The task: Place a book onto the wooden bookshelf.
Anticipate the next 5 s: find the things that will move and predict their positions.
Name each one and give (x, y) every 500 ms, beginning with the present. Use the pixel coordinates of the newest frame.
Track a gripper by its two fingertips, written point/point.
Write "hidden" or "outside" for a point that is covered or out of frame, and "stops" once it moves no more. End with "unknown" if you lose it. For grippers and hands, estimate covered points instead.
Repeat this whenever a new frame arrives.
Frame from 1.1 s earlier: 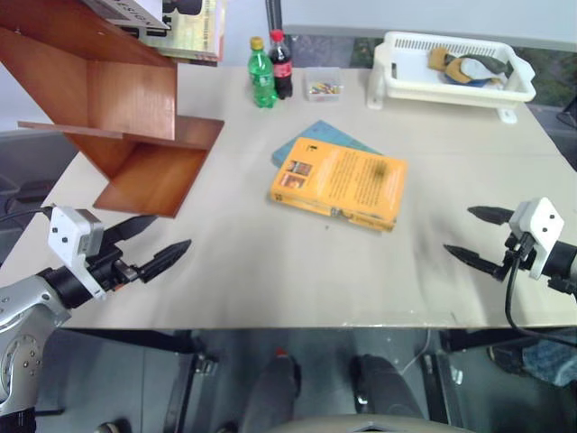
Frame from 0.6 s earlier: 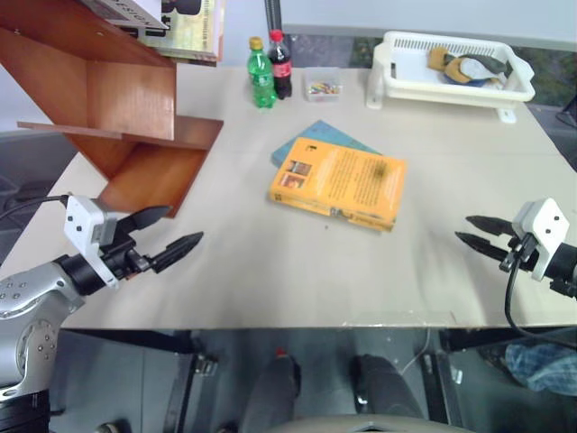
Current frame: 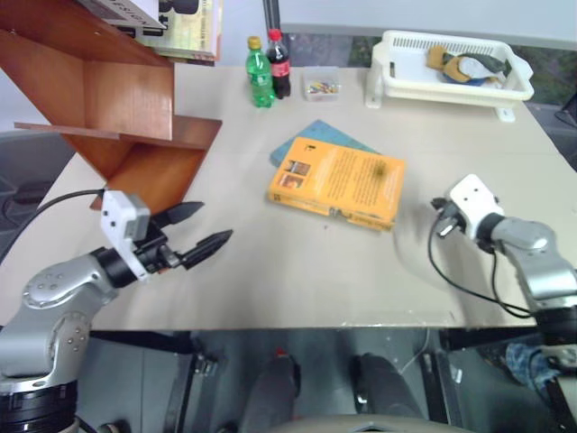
orange hardcover book: (338, 183) (328, 182) (316, 183) (320, 181) (322, 182) (325, 182) (327, 181) (304, 164) (264, 137) (249, 117) (160, 108)
left gripper: (204, 203)/(233, 231) (230, 202)/(260, 225) (233, 210)/(260, 225) (265, 220)/(271, 211) (282, 209)/(288, 186) (304, 206)/(308, 176) (308, 201)/(312, 177) (286, 184)/(293, 172) (249, 159)/(262, 159) (205, 118)/(217, 135) outside
right gripper: (433, 200)/(431, 204) (389, 195)/(385, 199) (371, 214)/(365, 221) (397, 222)/(383, 244) (416, 223)/(394, 273) (424, 220)/(397, 267) (427, 216)/(399, 263) (418, 209)/(392, 257) (400, 202)/(379, 249) (382, 189)/(367, 238) (369, 176)/(356, 228)

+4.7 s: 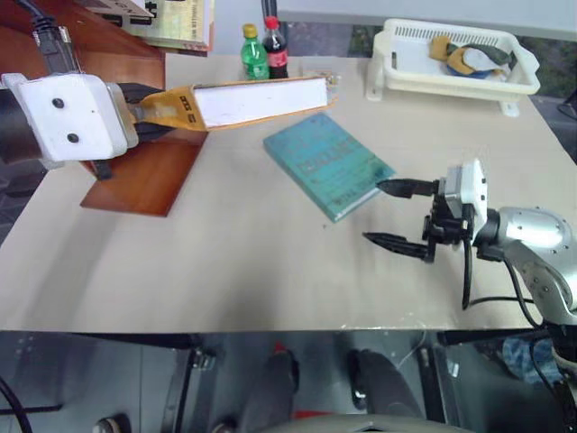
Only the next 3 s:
orange hardcover book: (240, 107) (106, 108) (98, 120) (91, 121) (86, 121) (88, 121) (92, 120)
left gripper: (185, 94)/(192, 117) outside (79, 105)/(85, 129) (30, 102)/(45, 141) (62, 124)/(95, 178) (136, 163)/(179, 215) (205, 204)/(245, 230)
right gripper: (376, 185)/(362, 235) (364, 171)/(351, 224) (363, 167)/(350, 221) (361, 166)/(349, 221) (353, 147)/(341, 202) (348, 128)/(333, 183) (352, 136)/(332, 189)

